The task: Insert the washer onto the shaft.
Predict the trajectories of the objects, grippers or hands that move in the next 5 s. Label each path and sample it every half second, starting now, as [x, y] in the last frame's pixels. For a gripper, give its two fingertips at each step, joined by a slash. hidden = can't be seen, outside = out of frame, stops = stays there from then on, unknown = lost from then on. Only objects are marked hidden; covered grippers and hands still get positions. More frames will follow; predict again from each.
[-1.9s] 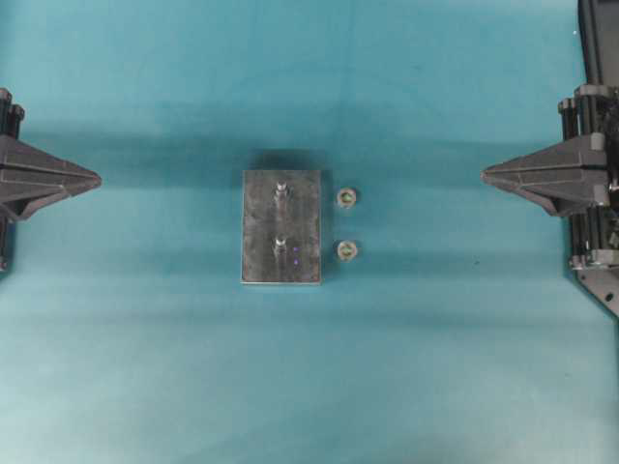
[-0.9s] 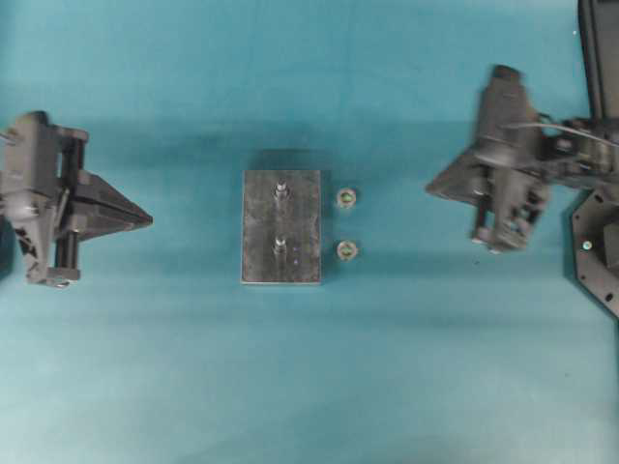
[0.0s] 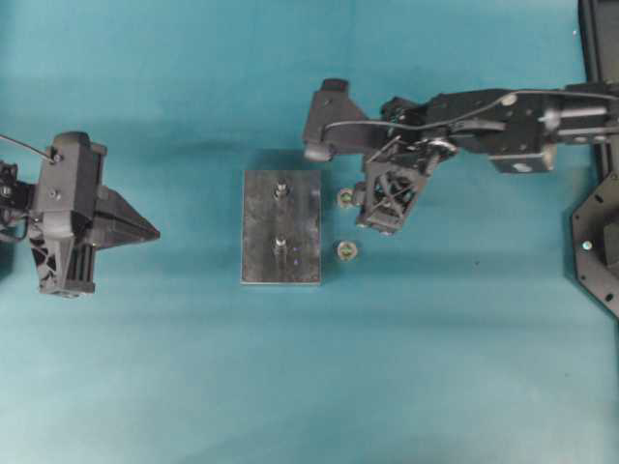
metal washer: [346, 197] [346, 197] [346, 197] [345, 198] [344, 193] [315, 182] [287, 185] [282, 188] [282, 188] [282, 189] hidden
robot's right gripper: [359, 203]/[368, 163] [345, 216]/[354, 170] [343, 214]/[352, 169] [346, 206]/[352, 178] [348, 201]/[351, 182] [316, 183]/[319, 162] [281, 184]/[283, 163] [285, 187]/[286, 166] [286, 187]/[287, 167] [289, 200]/[293, 142] [287, 205]/[292, 149]

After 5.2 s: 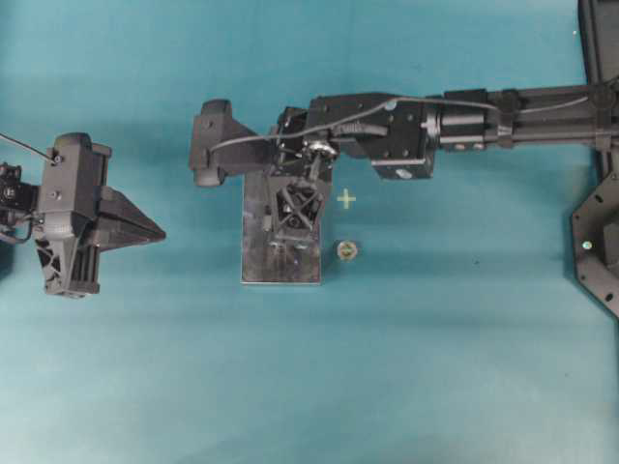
metal washer: [347, 250] [347, 250] [347, 250] [347, 250] [347, 250] [347, 250] [345, 250] [336, 249] [326, 247] [284, 246] [280, 246]
robot's right gripper: [278, 225]/[283, 172] [279, 191]/[287, 146] [286, 202]/[292, 162] [281, 218]/[289, 180] [345, 248]/[351, 207] [343, 268]/[350, 221] [344, 269]/[350, 231] [347, 256]/[350, 237] [325, 251]/[328, 231] [283, 246]/[285, 225] [280, 247]/[281, 226]

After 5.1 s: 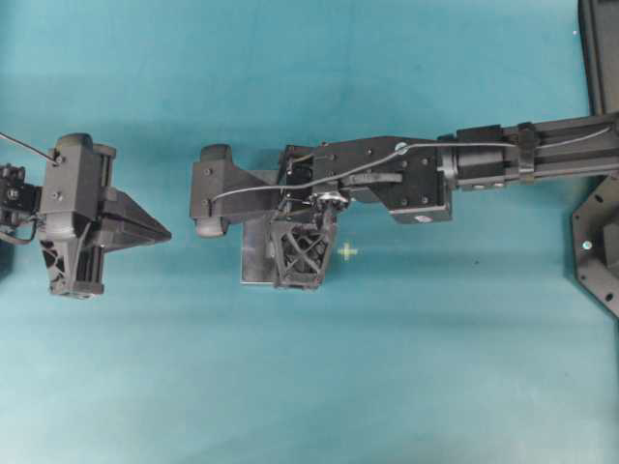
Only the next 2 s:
robot's right gripper: [280, 247]/[281, 226] [285, 264]/[287, 215] [275, 279]/[277, 229] [274, 258]/[276, 221] [275, 258]/[277, 218]

